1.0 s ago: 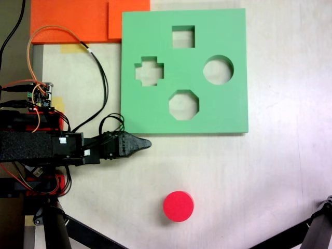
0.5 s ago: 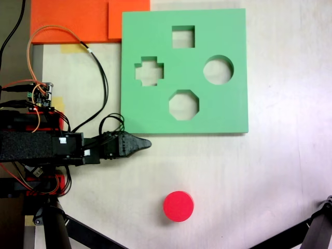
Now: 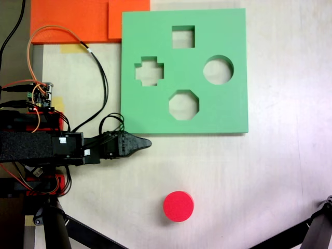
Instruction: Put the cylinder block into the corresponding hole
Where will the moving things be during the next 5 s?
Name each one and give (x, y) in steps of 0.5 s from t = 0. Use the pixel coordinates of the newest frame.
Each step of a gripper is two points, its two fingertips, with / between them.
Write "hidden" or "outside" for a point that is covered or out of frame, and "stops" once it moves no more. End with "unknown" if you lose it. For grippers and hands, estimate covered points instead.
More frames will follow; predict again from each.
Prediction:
red cylinder block: (178, 206) (178, 206) (178, 206) (178, 206) (178, 206) (201, 207) (201, 207) (201, 207) (206, 210) (211, 211) (211, 183)
gripper: (152, 143)/(137, 146) (158, 161)/(155, 141) (168, 193)/(170, 148) (170, 215)/(178, 170) (177, 227)/(189, 190) (188, 212)/(195, 189) (184, 226)/(195, 188) (198, 237)/(212, 196) (209, 236)/(220, 205) (206, 234)/(217, 207) (219, 192)/(223, 160)

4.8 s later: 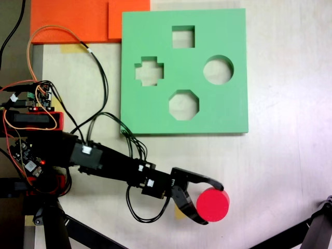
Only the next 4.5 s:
red cylinder block: (213, 205) (210, 150) (207, 96) (211, 62) (218, 61) (223, 62) (221, 65) (219, 68) stops
gripper: (212, 221)/(220, 192) (224, 100)/(214, 72) (208, 62)/(191, 43) (225, 72)/(209, 54) (232, 73)/(216, 55) (237, 74)/(221, 56) (236, 86)/(215, 61) (215, 87)/(200, 61) (183, 139)/(179, 138) (152, 149)/(139, 149)

